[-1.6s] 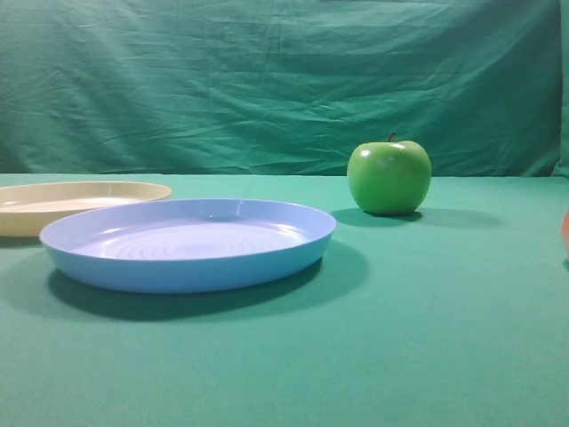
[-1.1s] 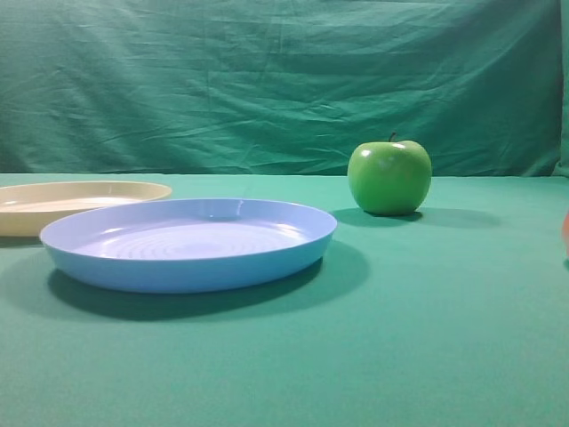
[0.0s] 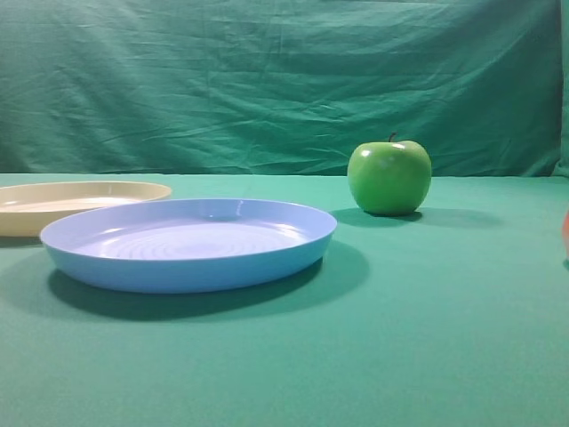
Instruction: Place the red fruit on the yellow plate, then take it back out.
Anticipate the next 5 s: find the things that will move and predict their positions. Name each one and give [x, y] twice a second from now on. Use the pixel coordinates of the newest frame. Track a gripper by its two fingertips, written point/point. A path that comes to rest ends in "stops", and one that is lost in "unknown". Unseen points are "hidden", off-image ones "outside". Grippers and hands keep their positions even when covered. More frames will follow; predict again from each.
red fruit: [566, 233] [565, 223] [563, 212] [562, 201] hidden hidden [74, 145] [73, 185] stops
black robot gripper: outside outside outside outside outside outside [68, 167]/[107, 157] [31, 189]/[131, 177] [124, 21]/[145, 28] outside outside

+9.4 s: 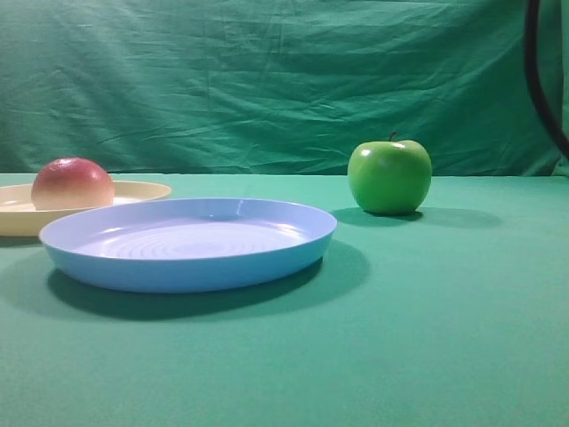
red fruit: [73, 187] [73, 187] [73, 187] [73, 187] [78, 187] [83, 160] hidden hidden [547, 31] [561, 139] [567, 196]
black robot gripper: outside outside [123, 51]/[157, 57] [57, 140]/[136, 135] [37, 203]/[123, 195] [64, 185]/[117, 170] outside outside outside outside outside

